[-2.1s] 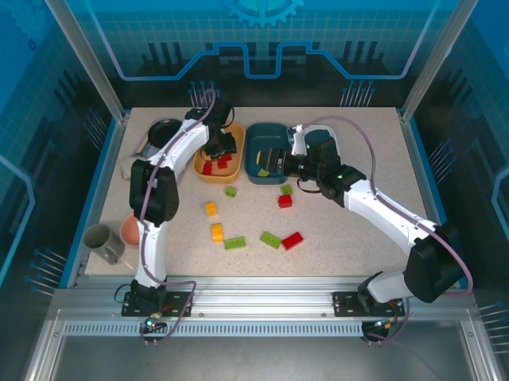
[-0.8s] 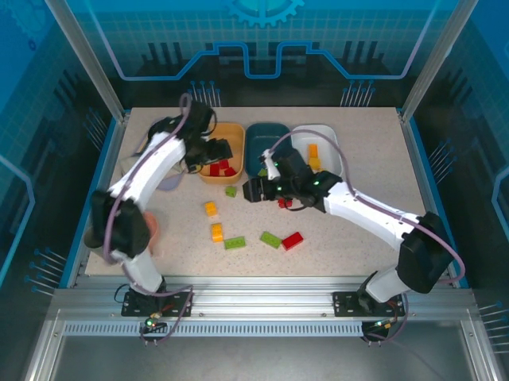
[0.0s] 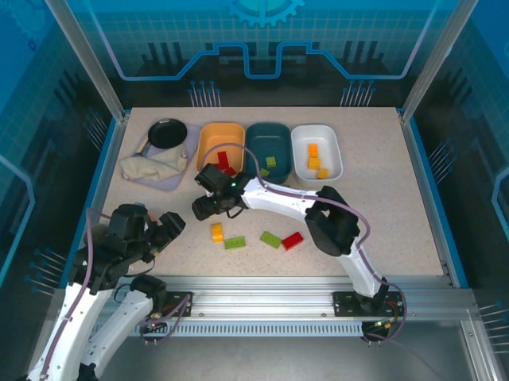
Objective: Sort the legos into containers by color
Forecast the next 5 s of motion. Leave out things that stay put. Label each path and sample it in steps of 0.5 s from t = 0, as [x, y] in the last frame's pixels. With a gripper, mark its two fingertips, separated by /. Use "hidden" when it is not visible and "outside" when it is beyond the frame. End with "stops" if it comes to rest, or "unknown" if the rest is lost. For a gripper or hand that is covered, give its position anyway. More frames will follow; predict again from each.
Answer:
robot's left gripper: [161, 241]/[180, 223] [160, 243]/[180, 226] [178, 229]/[196, 213] [237, 193]/[256, 182] [245, 187]/[264, 176] [244, 192]/[264, 181] [271, 199]/[295, 192] [273, 206]/[294, 203] [277, 205]/[287, 204] [242, 169]/[252, 166] [223, 142]/[231, 138]
robot's right gripper: [200, 212]/[218, 204] [206, 214]/[219, 208] [219, 199]/[226, 196] [309, 147]/[317, 148] [306, 169]/[313, 171] [302, 167]/[318, 170] [311, 177]/[334, 177] [313, 202]/[334, 203] [313, 202]/[334, 203] [291, 198]/[309, 194] [262, 166]/[282, 167]

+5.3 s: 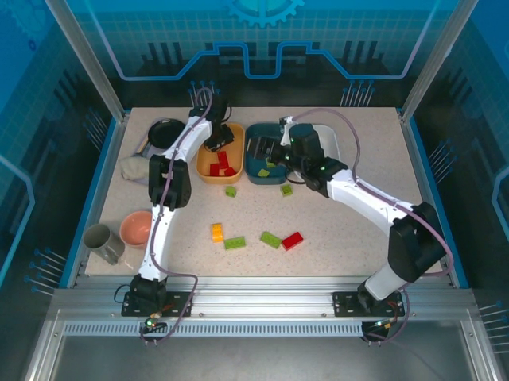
long green lego brick: [270, 239] [270, 239] [270, 239] [271, 239] [271, 234] [268, 199] [265, 148] [258, 161] stops
robot's left gripper: [218, 148]/[226, 144] [214, 153]/[230, 144] [213, 167]/[234, 153] [193, 225]/[213, 210] [192, 226]/[212, 209] [202, 214]/[221, 198] [219, 189]/[238, 173] [219, 188]/[239, 173] [207, 199]/[229, 184] [199, 212]/[221, 198] [211, 212]/[230, 199]
robot's right gripper: [252, 144]/[271, 147] [251, 146]/[272, 147] [261, 213]/[279, 201] [264, 247]/[277, 233] [269, 243]/[276, 235] [264, 188]/[271, 184] [257, 142]/[265, 142] [251, 153]/[264, 154] [264, 139]/[279, 139] [272, 200]/[290, 195] [279, 202]/[296, 197]

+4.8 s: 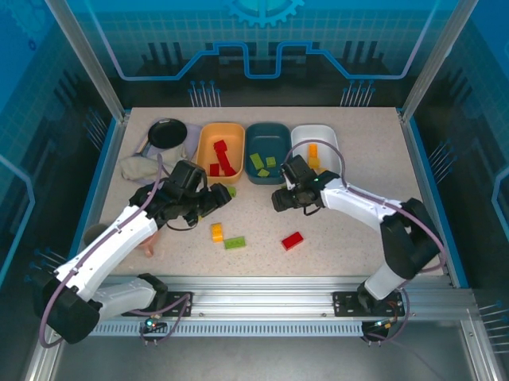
small green lego brick: [286, 190] hidden hidden hidden hidden hidden [264, 152] [264, 152] [264, 152] [264, 152] hidden
rounded yellow lego brick: [217, 232] [217, 232] [217, 232] [217, 232] [217, 232] [217, 232] [217, 232] hidden hidden hidden [322, 148]
robot's left gripper: [205, 213]/[226, 200] [212, 211]/[231, 197] [212, 210]/[231, 197] [214, 202]/[233, 189] [214, 186]/[232, 170] [205, 192]/[225, 177] [169, 225]/[189, 210] [161, 238]/[182, 224] [164, 240]/[185, 226] [192, 220]/[211, 207] [247, 177]/[266, 166]
robot's right gripper: [279, 202]/[298, 197] [277, 197]/[294, 192] [280, 191]/[288, 189] [274, 174]/[282, 172] [261, 146]/[268, 146] [257, 151]/[273, 149] [214, 224]/[235, 214] [208, 236]/[228, 228] [214, 236]/[223, 233] [244, 183]/[253, 182] [312, 146]/[320, 147]

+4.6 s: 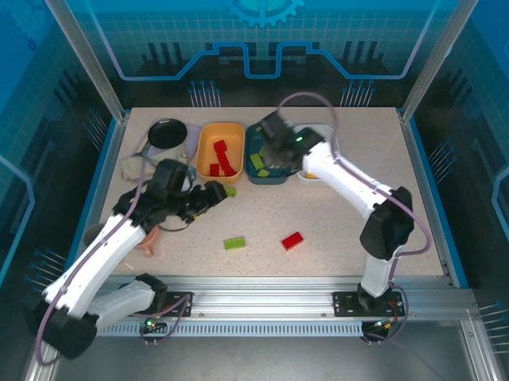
long red lego brick: [292, 240] [292, 240] [292, 240] [292, 240] [292, 240] [291, 240] [280, 227] [244, 176] [241, 167] [239, 157] [237, 152]
robot's left gripper: [206, 209]/[225, 196] [255, 174]/[273, 163] [263, 174]/[281, 163] [266, 185]/[287, 178] [286, 224]/[307, 233] [284, 236]/[298, 246] [281, 231]/[288, 235] [231, 167]/[240, 166] [230, 148]/[238, 144] [223, 149]/[239, 141] [191, 182]/[209, 167]
robot's right gripper: [272, 159]/[281, 158] [317, 148]/[325, 149] [318, 152]/[330, 152] [315, 136]/[331, 138] [321, 207]/[341, 213] [330, 223]/[350, 232] [321, 217]/[337, 223] [271, 176]/[286, 176] [247, 146]/[263, 148] [243, 163]/[260, 160] [229, 208]/[246, 198]

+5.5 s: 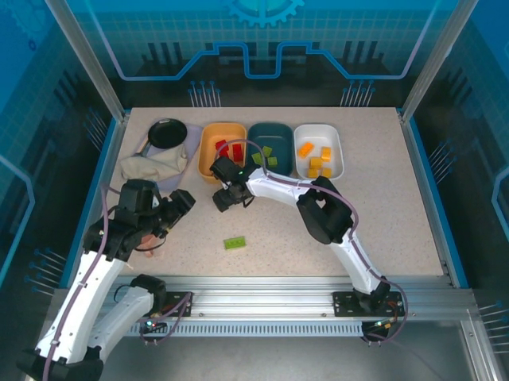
robot's left gripper: [175, 218]/[191, 201] [175, 221]/[191, 204] [176, 223]/[193, 206] [200, 211]/[218, 197] [226, 182]/[243, 169] [228, 179]/[245, 166] [190, 198]/[209, 184] [169, 225]/[187, 209] [166, 228]/[185, 212] [167, 229]/[185, 214] [185, 234]/[199, 216]
robot's right gripper: [223, 204]/[241, 194] [222, 199]/[237, 191] [227, 196]/[233, 193] [249, 170]/[256, 169] [275, 152]/[282, 151] [268, 149]/[283, 148] [234, 201]/[248, 185] [232, 249]/[237, 223] [233, 250]/[237, 229] [235, 243]/[238, 233] [250, 194]/[257, 188]

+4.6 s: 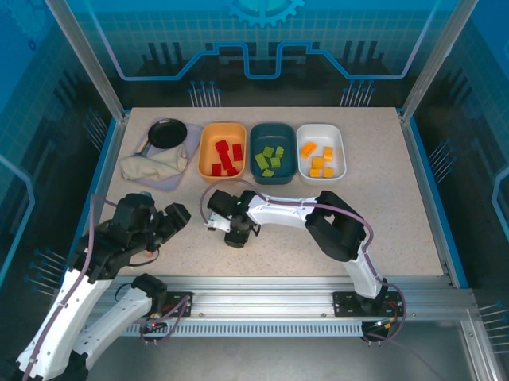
robot's left gripper: [168, 230]/[186, 214] [190, 230]/[203, 211] [214, 179]/[224, 159] [224, 157]/[236, 139] [225, 157]/[237, 139] [225, 157]/[237, 139] [225, 161]/[237, 144] [204, 178]/[223, 158] [168, 196]/[195, 184] [158, 199]/[186, 194] [164, 182]/[190, 179]
robot's right gripper: [236, 241]/[238, 233] [257, 178]/[264, 174] [264, 133]/[272, 133] [271, 137]/[279, 137] [274, 140]/[283, 140] [270, 144]/[286, 144] [271, 130]/[285, 130] [293, 156]/[323, 155] [337, 191]/[369, 193] [340, 205]/[370, 203] [337, 187]/[365, 185]

